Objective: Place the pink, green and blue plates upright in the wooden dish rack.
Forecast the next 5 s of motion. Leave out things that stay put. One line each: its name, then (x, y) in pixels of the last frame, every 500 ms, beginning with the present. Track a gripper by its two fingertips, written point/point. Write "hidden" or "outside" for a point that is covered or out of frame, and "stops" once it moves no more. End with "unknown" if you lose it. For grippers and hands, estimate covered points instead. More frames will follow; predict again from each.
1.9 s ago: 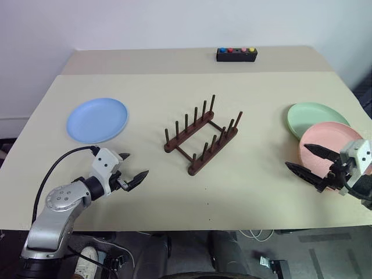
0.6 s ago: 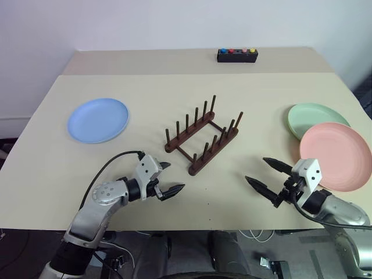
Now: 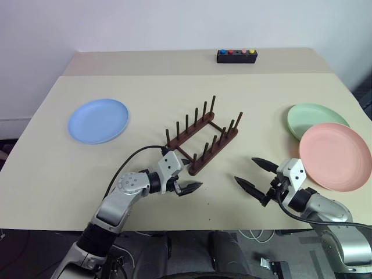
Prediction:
wooden dish rack: (202, 138) (217, 140) (232, 140) (234, 140) (236, 139) (234, 137) (232, 132) (231, 127) (230, 123) stops
left gripper: (191, 162)/(203, 183) (194, 164)/(199, 172) (201, 155)/(204, 166) (198, 148)/(203, 166) (197, 159)/(199, 168) (203, 165)/(204, 166) (208, 157)/(209, 159) (210, 157)/(210, 158) (211, 156)/(212, 158) (221, 149)/(222, 151) (223, 154)/(224, 156)
right gripper: (234, 177)/(251, 158) (237, 177)/(254, 159) (242, 179)/(262, 162) (244, 181)/(264, 164) (254, 174)/(264, 167) (261, 162)/(263, 160) (264, 155)/(270, 151) (272, 157)/(289, 148) (280, 159)/(308, 145) (284, 163)/(310, 153) (302, 160)/(305, 157)

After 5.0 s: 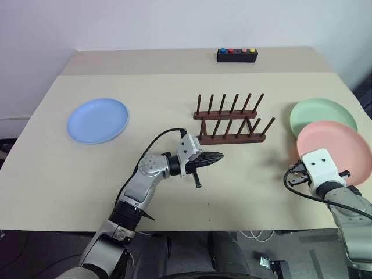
pink plate: (335, 154) (344, 110) (291, 86) (261, 70) (266, 74) (270, 83) (270, 98) (269, 99) stops
green plate: (324, 122) (321, 127) (321, 127) (321, 127) (321, 127) (321, 127) (321, 127) (321, 127) (321, 127) (329, 127) (362, 95)
left gripper: (223, 154)/(224, 156) (226, 158)/(226, 159) (219, 154)/(220, 155) (215, 151)/(215, 153) (214, 151)/(215, 153) (214, 151)/(215, 153) (215, 152)/(215, 154) (216, 153)/(217, 155) stops
right gripper: (302, 160)/(305, 157) (307, 130)/(311, 128) (277, 103)/(284, 99) (264, 81)/(273, 77) (272, 79)/(281, 76) (274, 83)/(287, 83) (278, 93)/(295, 92) (283, 116)/(303, 108) (289, 139)/(311, 125) (301, 146)/(312, 137) (329, 117)/(332, 115)

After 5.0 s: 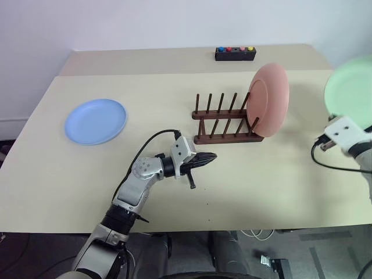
green plate: (362, 95) (319, 1) (236, 44) (238, 66) (239, 85) (240, 97) (240, 100) stops
left gripper: (217, 155)/(217, 156) (218, 154)/(219, 156) (216, 154)/(216, 156) (215, 154)/(216, 156) (215, 154)/(216, 156) (215, 154)/(216, 156) (215, 154)/(216, 156) (175, 126)/(186, 136) (90, 107)/(110, 114) (59, 118)/(75, 120) (65, 120)/(70, 119)
right gripper: (329, 117)/(332, 115) (284, 23)/(296, 16) (233, 62)/(247, 58) (237, 74)/(250, 72) (241, 83)/(253, 83) (236, 84)/(255, 82) (239, 84)/(259, 74) (233, 96)/(257, 60) (207, 131)/(220, 89) (201, 141)/(211, 101) (202, 142)/(212, 102)

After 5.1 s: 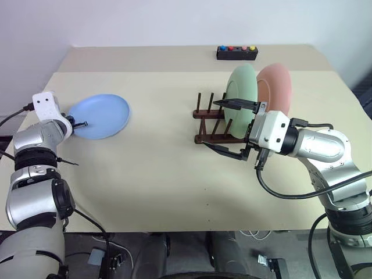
blue plate: (98, 116) (148, 73) (193, 47) (218, 38) (220, 40) (208, 44) (194, 49) (192, 56) (203, 73) (207, 84) (209, 91)
left gripper: (67, 119)/(70, 118) (113, 62)/(117, 62) (151, 25)/(156, 24) (172, 10)/(178, 9) (166, 6)/(188, 8) (146, 40)/(175, 45) (151, 90)/(174, 101) (157, 126)/(174, 142) (160, 127)/(177, 144) stops
right gripper: (202, 142)/(213, 102) (202, 121)/(217, 81) (199, 112)/(211, 73) (204, 99)/(207, 81) (207, 94)/(206, 88) (200, 92)/(203, 86) (192, 89)/(201, 83) (192, 80)/(206, 76) (202, 81)/(215, 80) (205, 86)/(216, 85) (207, 84)/(221, 80)

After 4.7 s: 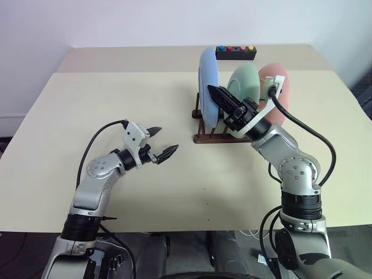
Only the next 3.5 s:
green plate: (242, 101) (246, 101) (250, 102) (252, 102) (252, 102) (252, 102) (248, 102) (241, 102)
blue plate: (209, 87) (209, 93) (210, 99) stops
left gripper: (162, 128)/(179, 145) (163, 128)/(180, 145) (163, 128)/(180, 145) (165, 130)/(182, 147) (169, 133)/(185, 151) stops
right gripper: (208, 85)/(219, 86) (206, 83)/(222, 76) (205, 80)/(226, 66) (229, 96)/(245, 82) (273, 122)/(276, 119) (271, 124)/(273, 121) (260, 123)/(262, 120) (251, 119)/(253, 116)

